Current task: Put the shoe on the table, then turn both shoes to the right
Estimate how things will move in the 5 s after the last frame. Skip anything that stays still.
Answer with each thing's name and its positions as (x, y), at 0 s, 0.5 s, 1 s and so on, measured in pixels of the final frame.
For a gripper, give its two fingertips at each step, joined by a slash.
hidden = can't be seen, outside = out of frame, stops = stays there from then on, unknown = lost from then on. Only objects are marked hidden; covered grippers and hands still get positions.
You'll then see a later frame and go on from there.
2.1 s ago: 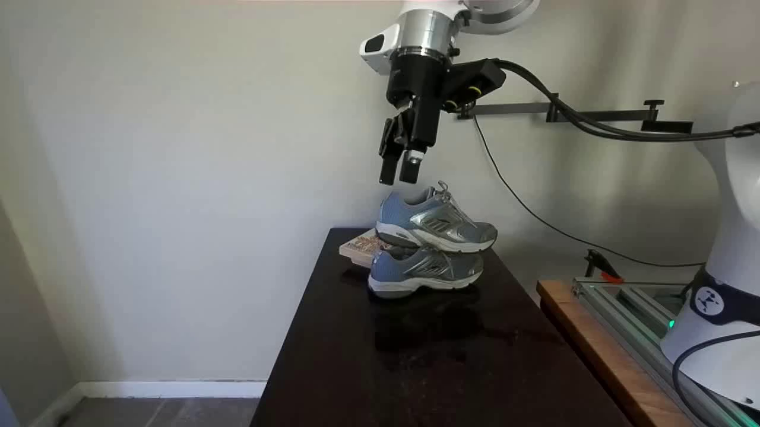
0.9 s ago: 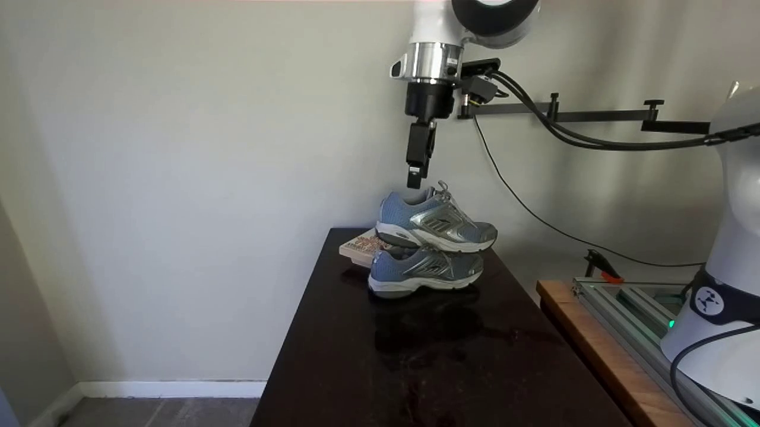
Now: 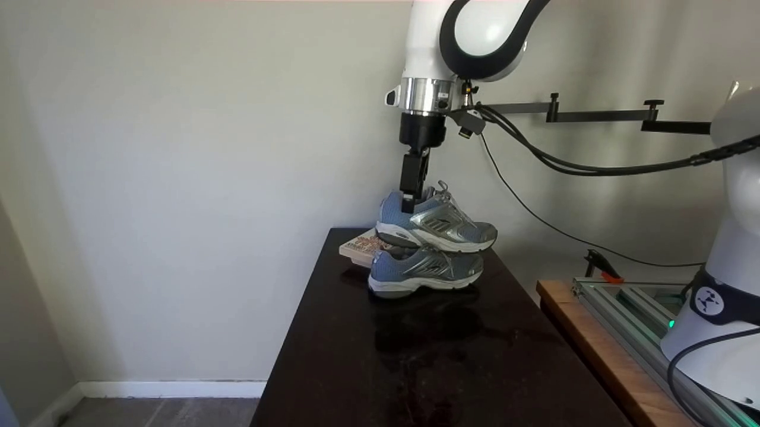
blue and silver sneaker: (433, 223) (433, 224) (443, 229) (443, 220) (437, 236) (426, 253) (406, 265) (407, 275) (428, 274) (434, 273) (441, 278)
gripper: (416, 199)/(408, 212) (416, 219)/(413, 228) (419, 222)/(418, 224) (420, 209)/(420, 210) (413, 226)/(413, 227) (404, 246)/(404, 247) (377, 258)/(377, 260) (381, 275)/(381, 277) (404, 272)/(405, 274) (409, 272)/(409, 274) (423, 280)/(423, 282)

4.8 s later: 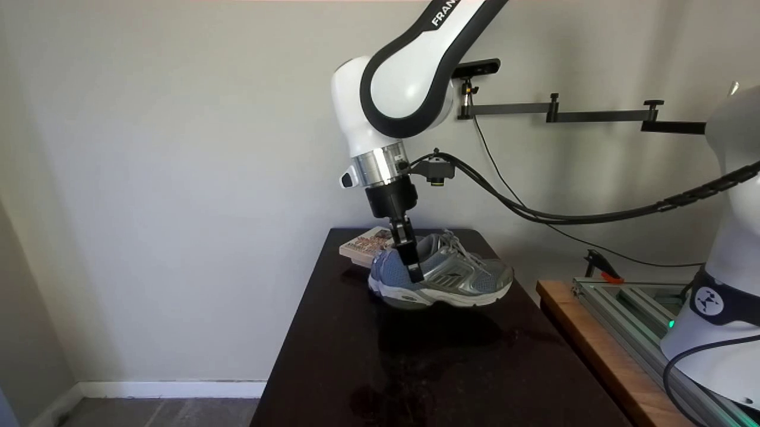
blue and silver sneaker: (442, 275) (440, 282) (440, 287) (441, 289) (442, 291) (442, 291) (442, 291) (442, 291) (442, 291) (442, 292) (448, 281)
gripper: (418, 277)/(418, 279) (419, 284)/(420, 286) (418, 285)/(418, 287) (420, 283)/(420, 286) (416, 260)/(417, 275) (404, 235)/(409, 256) (406, 242)/(415, 263) (407, 248)/(419, 268) (409, 263)/(414, 273) (410, 267)/(411, 270) (417, 257)/(418, 260)

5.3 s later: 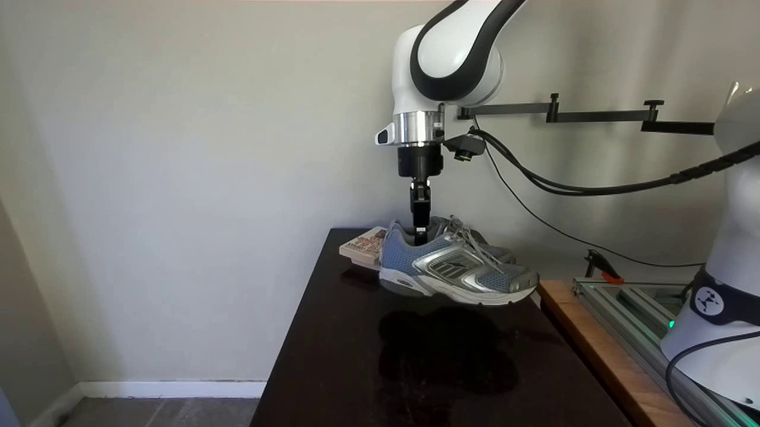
blue and silver sneaker: (454, 267) (454, 275) (446, 286) (427, 299) (412, 308) (402, 313) stops
blue and silver sneaker: (444, 251) (447, 259) (454, 268) (461, 282) (461, 295) (456, 304) stops
gripper: (421, 243)/(421, 245) (423, 250)/(424, 252) (420, 253)/(418, 255) (415, 259)/(410, 260) (417, 267)/(411, 269) (414, 269)/(408, 270) (418, 272)/(412, 272) (423, 270)/(409, 271) (433, 253)/(397, 257) (438, 228)/(403, 239) (437, 216)/(417, 231)

